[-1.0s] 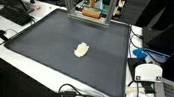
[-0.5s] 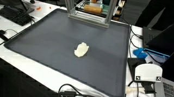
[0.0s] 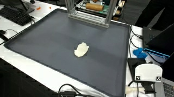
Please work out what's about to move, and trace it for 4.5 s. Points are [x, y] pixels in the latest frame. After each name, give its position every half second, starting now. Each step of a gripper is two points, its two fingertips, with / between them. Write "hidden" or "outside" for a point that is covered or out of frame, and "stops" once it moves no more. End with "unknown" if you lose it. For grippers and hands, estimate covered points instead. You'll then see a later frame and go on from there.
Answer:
wooden roller tool: [94, 6] [96, 5] [99, 5] [101, 4] [101, 5] stops
gripper: outside outside outside outside outside outside outside outside outside/[98, 2] [83, 1]/[97, 6]

